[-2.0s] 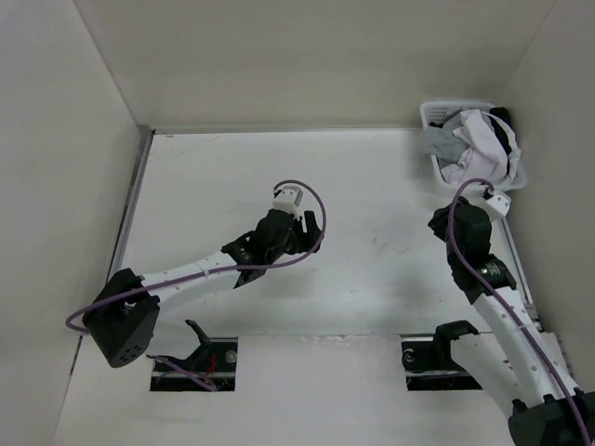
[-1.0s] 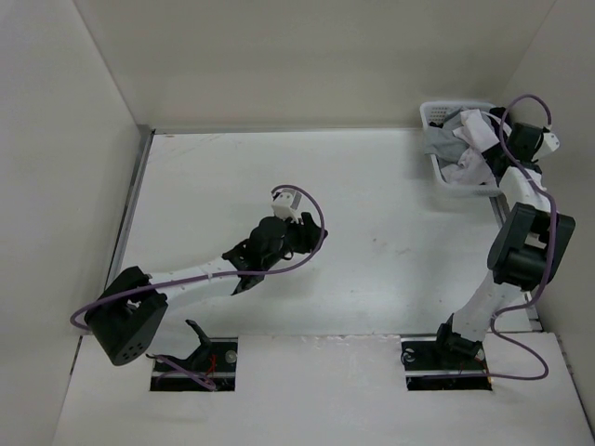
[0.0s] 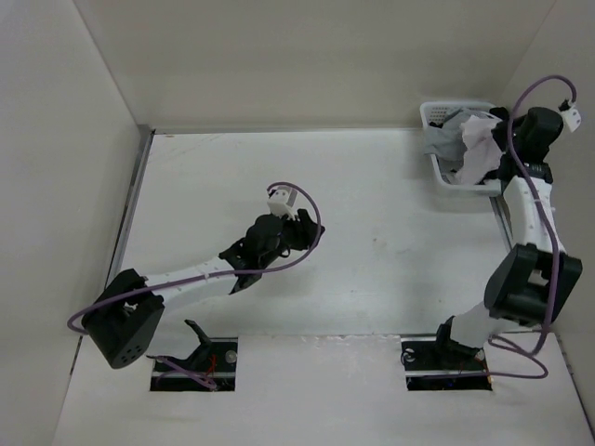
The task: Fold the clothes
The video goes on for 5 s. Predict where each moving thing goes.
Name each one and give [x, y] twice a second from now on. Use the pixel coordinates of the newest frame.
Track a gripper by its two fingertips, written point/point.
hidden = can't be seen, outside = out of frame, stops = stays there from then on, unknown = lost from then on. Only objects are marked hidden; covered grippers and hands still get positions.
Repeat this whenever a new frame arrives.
white tank top: [479, 149] [385, 180] [333, 257] [333, 257] [333, 257] [330, 253] [329, 252] [329, 252] [329, 252] [327, 251] [324, 251]
robot's left gripper: [309, 224]/[323, 227] [260, 199]/[275, 197] [255, 243]/[269, 240] [281, 275]/[296, 277] [291, 253]/[303, 253] [284, 214]/[286, 213] [281, 271]/[294, 273] [284, 259]/[298, 259] [292, 259]/[307, 257] [303, 251]/[306, 251] [286, 215]/[288, 214]
robot's right gripper: [501, 122]/[501, 122] [392, 147]/[393, 148] [357, 251]/[367, 255] [366, 288]/[377, 294] [372, 295]/[379, 299] [377, 255]/[377, 255] [381, 247]/[381, 247] [374, 252]/[374, 252] [372, 257]/[372, 257] [368, 256]/[368, 256] [378, 239]/[378, 239]

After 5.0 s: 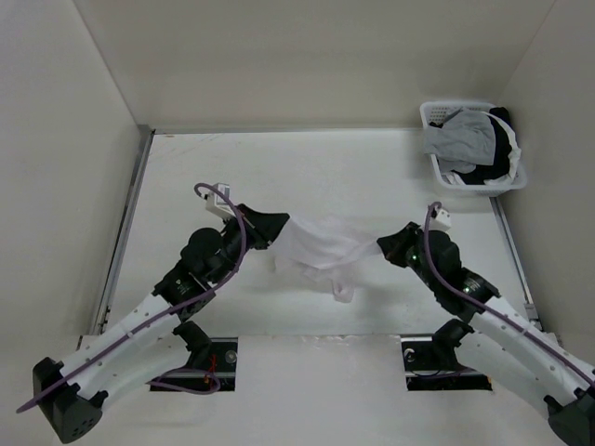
white tank top: [324, 251] [319, 260] [317, 260] [317, 260] [317, 260] [316, 258] [310, 248] [309, 207] [300, 90] [293, 173] [284, 240]
robot's left gripper: [286, 215]/[288, 214] [263, 232]/[266, 231] [259, 234]/[264, 231] [252, 283]/[263, 278] [259, 280]/[266, 277] [262, 267]/[265, 266] [234, 202]/[237, 201] [237, 142]/[240, 140] [179, 40]/[181, 38] [205, 155]/[208, 154] [206, 253]/[207, 251]
robot's right gripper: [378, 239]/[378, 239] [376, 264]/[376, 264] [375, 267]/[375, 267] [372, 261]/[372, 261] [372, 260]/[372, 260] [372, 257]/[372, 257] [392, 237]/[392, 237] [365, 153]/[365, 153] [388, 31]/[388, 31] [365, 182]/[365, 182] [337, 303]/[337, 303]

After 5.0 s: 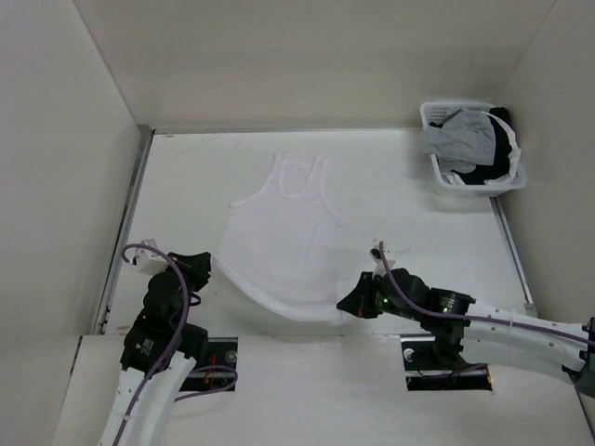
white tank top: [284, 243] [283, 219] [285, 207] [287, 204] [288, 203] [288, 203] [285, 214] [277, 253] [277, 278] [286, 246] [293, 239]
robot's left gripper: [205, 254]/[207, 252] [222, 189]/[224, 187] [236, 151]/[239, 148] [226, 209]/[231, 203] [220, 237]/[226, 229] [224, 231]/[226, 227] [223, 218]/[224, 216] [190, 204]/[191, 203] [213, 219]/[215, 217] [231, 183]/[233, 181] [222, 216]/[224, 214]
robot's right gripper: [337, 304]/[337, 304] [338, 205]/[338, 205] [348, 177]/[348, 178] [349, 208]/[349, 208] [341, 248]/[350, 252] [332, 246]/[337, 250] [336, 243]/[336, 243] [369, 242]/[369, 242] [360, 231]/[360, 231] [352, 183]/[352, 183] [353, 232]/[353, 232]

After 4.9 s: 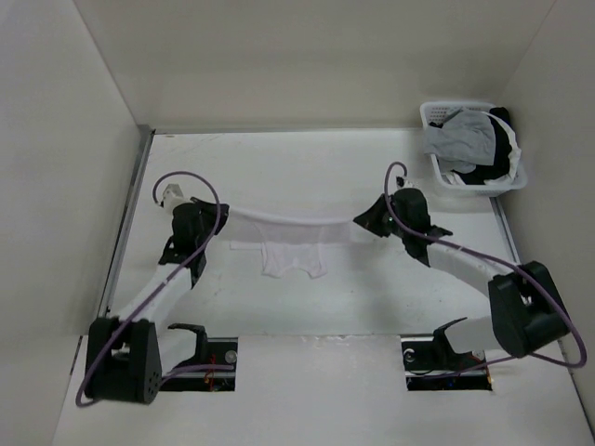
white tank top: [292, 237] [297, 248] [297, 248] [297, 250] [321, 250] [296, 247] stops
robot's left gripper: [224, 206]/[226, 204] [218, 262]/[222, 256] [236, 253]/[241, 248] [247, 236]/[252, 231] [263, 238]/[269, 234] [251, 228]/[256, 224] [259, 234]/[265, 230] [265, 220]/[267, 218] [254, 219]/[256, 217] [239, 220]/[246, 215] [230, 242]/[246, 231]
robot's right gripper: [354, 219]/[354, 219] [356, 263]/[362, 267] [352, 236]/[361, 241] [355, 244]/[356, 244] [354, 225]/[354, 225] [284, 221]/[284, 221] [293, 237]/[294, 238] [287, 244]/[287, 244] [271, 256]/[271, 256] [282, 259]/[283, 259] [354, 213]/[370, 220]

